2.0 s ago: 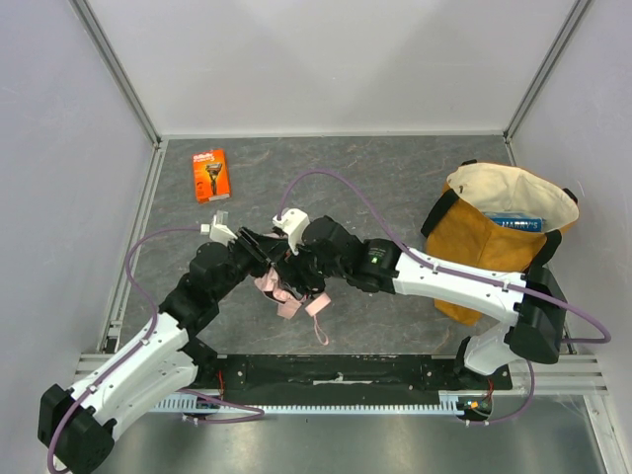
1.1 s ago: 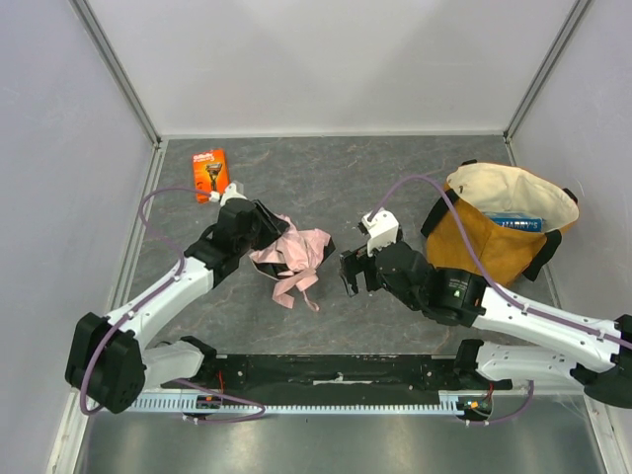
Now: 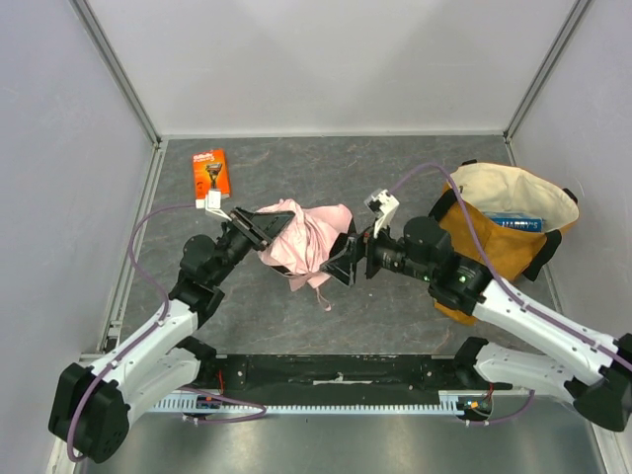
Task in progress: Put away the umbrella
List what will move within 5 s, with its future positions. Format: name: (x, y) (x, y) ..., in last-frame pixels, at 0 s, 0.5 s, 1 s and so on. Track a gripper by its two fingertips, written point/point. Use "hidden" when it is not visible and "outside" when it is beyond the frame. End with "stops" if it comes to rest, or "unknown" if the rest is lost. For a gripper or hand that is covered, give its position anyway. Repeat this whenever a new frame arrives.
pink folding umbrella: (306, 240) (301, 216) (294, 206) (291, 198) (294, 199) (304, 208) (313, 217) (316, 228) (323, 237) (318, 221) (318, 204)
robot's left gripper: (289, 214)/(292, 212) (282, 196)/(279, 191) (277, 187)/(271, 181) (274, 178)/(268, 172) (278, 180)/(271, 173) (294, 188)/(286, 180) (307, 202)/(300, 192) (304, 226)/(298, 216) (319, 229)/(315, 218) (311, 207)/(306, 196) (311, 190)/(306, 180)
robot's right gripper: (321, 265)/(342, 247) (328, 276)/(342, 258) (295, 283)/(305, 265) (278, 280)/(278, 280) (274, 296)/(274, 296) (322, 252)/(322, 252) (330, 198)/(330, 198) (335, 194)/(335, 194) (328, 252)/(328, 252) (330, 280)/(343, 276) (332, 276)/(354, 285)

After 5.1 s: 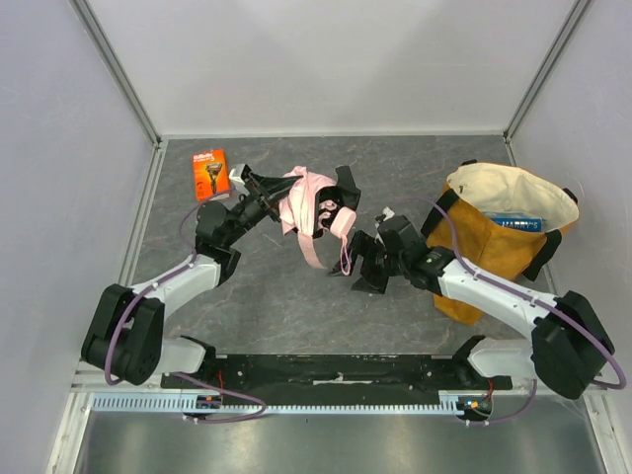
pink folding umbrella: (318, 202) (315, 193) (318, 186) (317, 182) (316, 181) (313, 190) (311, 209) (308, 235) (302, 268) (296, 294) (294, 299)
robot's left gripper: (311, 187)/(305, 178) (307, 174)/(301, 167) (311, 166)/(306, 160) (308, 162)/(304, 156) (308, 161)/(304, 155) (306, 165)/(301, 158) (308, 197)/(303, 187) (303, 222)/(303, 210) (296, 279)/(300, 267) (285, 296)/(291, 285) (281, 302)/(289, 293)
robot's right gripper: (330, 274)/(351, 286) (328, 256)/(335, 281) (309, 228)/(312, 255) (312, 239)/(316, 267) (293, 248)/(298, 272) (296, 244)/(296, 244) (304, 181)/(304, 181) (306, 177)/(306, 177) (299, 245)/(299, 245) (299, 267)/(299, 267) (294, 284)/(294, 284)

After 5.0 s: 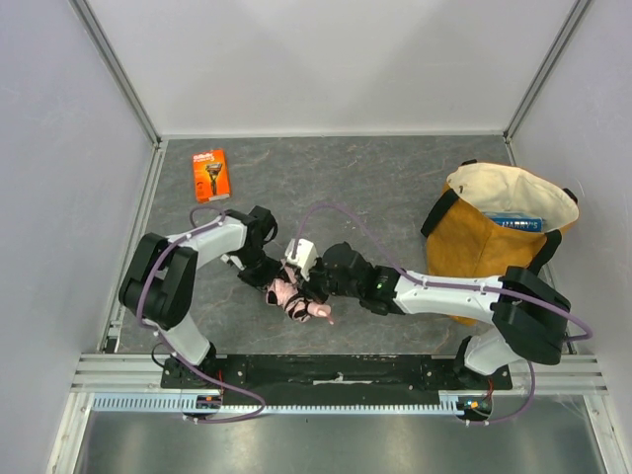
pink folding umbrella: (294, 299) (294, 305) (295, 307) (291, 309) (288, 312) (284, 317) (281, 323) (292, 321) (324, 279) (308, 255) (304, 259)
robot's left gripper: (281, 303)/(289, 293) (275, 307)/(285, 301) (272, 307)/(281, 303) (265, 314)/(273, 311) (264, 314)/(272, 313) (265, 314)/(273, 313) (256, 328)/(264, 327) (276, 339)/(285, 333) (315, 261)/(321, 251) (290, 234)/(295, 226) (293, 233)/(299, 227)
robot's right gripper: (294, 285)/(294, 285) (289, 288)/(289, 288) (283, 289)/(283, 289) (277, 310)/(277, 310) (275, 312)/(275, 312) (272, 313)/(272, 313) (266, 328)/(266, 328) (287, 312)/(287, 312) (329, 264)/(329, 264) (340, 247)/(340, 247) (323, 243)/(349, 226)

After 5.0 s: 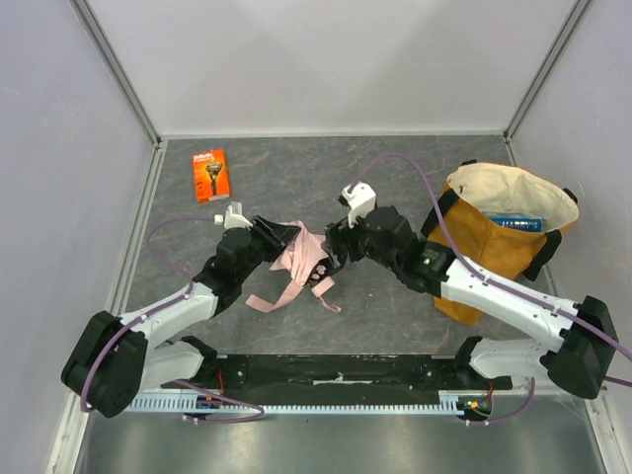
pink folding umbrella: (304, 259) (299, 263) (294, 267) (298, 262) (295, 261) (296, 263) (306, 254) (312, 246) (313, 240) (312, 238) (306, 236)
robot's left gripper: (293, 234)/(298, 227) (298, 223)/(302, 219) (290, 234)/(295, 227) (282, 238)/(286, 228) (276, 248)/(279, 237) (273, 243)/(282, 221) (283, 236)/(297, 226) (293, 238)/(308, 229) (299, 238)/(310, 234) (304, 230)/(312, 226) (294, 230)/(300, 226)
robot's right gripper: (324, 243)/(350, 227) (301, 258)/(319, 235) (281, 272)/(302, 247) (281, 264)/(296, 243) (283, 261)/(289, 248) (285, 257)/(293, 244) (297, 254)/(305, 243) (299, 253)/(307, 243) (299, 246)/(307, 238) (299, 238)/(307, 231) (291, 245)/(296, 236)

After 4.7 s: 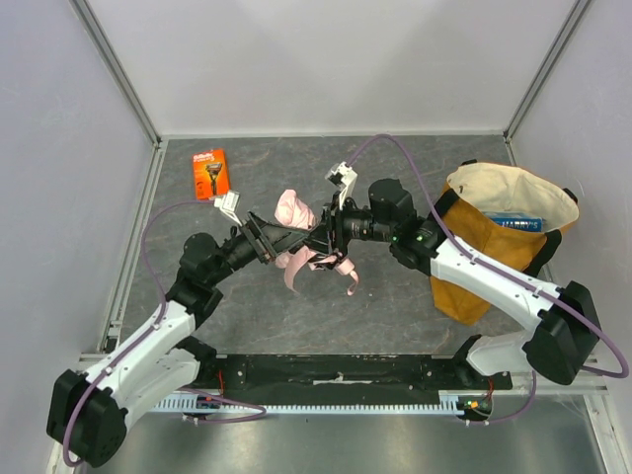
pink folding umbrella: (311, 238) (303, 235) (301, 239) (292, 236) (287, 228) (287, 206) (286, 197) stops
robot's left gripper: (301, 236)/(307, 230) (300, 222)/(304, 222) (303, 224)/(303, 226) (292, 226)/(293, 227) (279, 210)/(281, 210) (279, 184)/(282, 185) (279, 177)/(282, 178) (279, 175)/(281, 177) (280, 176)/(282, 178) (279, 176)/(281, 178) (278, 174)/(277, 175)
robot's right gripper: (298, 242)/(305, 234) (287, 244)/(292, 236) (285, 252)/(288, 244) (282, 255)/(296, 238) (314, 233)/(337, 228) (333, 250)/(341, 268) (314, 248)/(312, 274) (299, 241)/(294, 264) (307, 234)/(300, 260) (290, 235)/(286, 247) (286, 244)/(286, 244)

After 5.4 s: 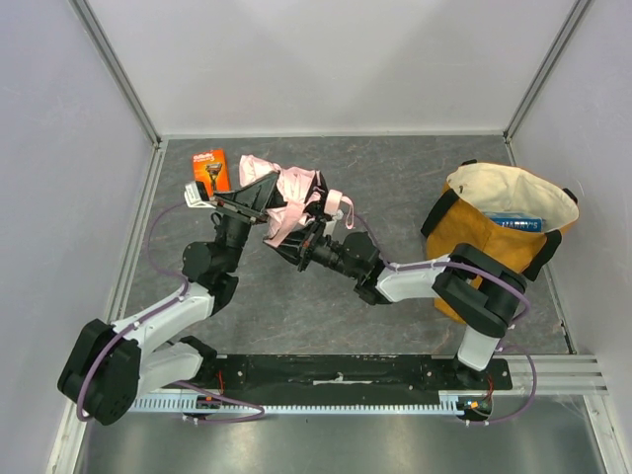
pink folding umbrella: (290, 193) (297, 204) (300, 221) (311, 241) (309, 270) (304, 299) (300, 313) (296, 320) (296, 319) (299, 316) (299, 295)
robot's left gripper: (280, 174)/(276, 172) (296, 185)/(287, 181) (291, 209)/(285, 199) (301, 235)/(302, 223) (298, 262)/(302, 249) (294, 288)/(301, 277) (286, 306)/(294, 296) (282, 311)/(290, 301) (279, 312)/(289, 303) (282, 308)/(292, 299) (293, 281)/(300, 271)
robot's right gripper: (265, 238)/(265, 238) (286, 190)/(286, 190) (288, 174)/(288, 174) (300, 208)/(300, 208) (291, 245)/(291, 245) (295, 275)/(295, 275) (291, 301)/(291, 301) (287, 307)/(287, 307) (283, 312)/(283, 312) (252, 341)/(252, 339) (244, 309)/(247, 301)

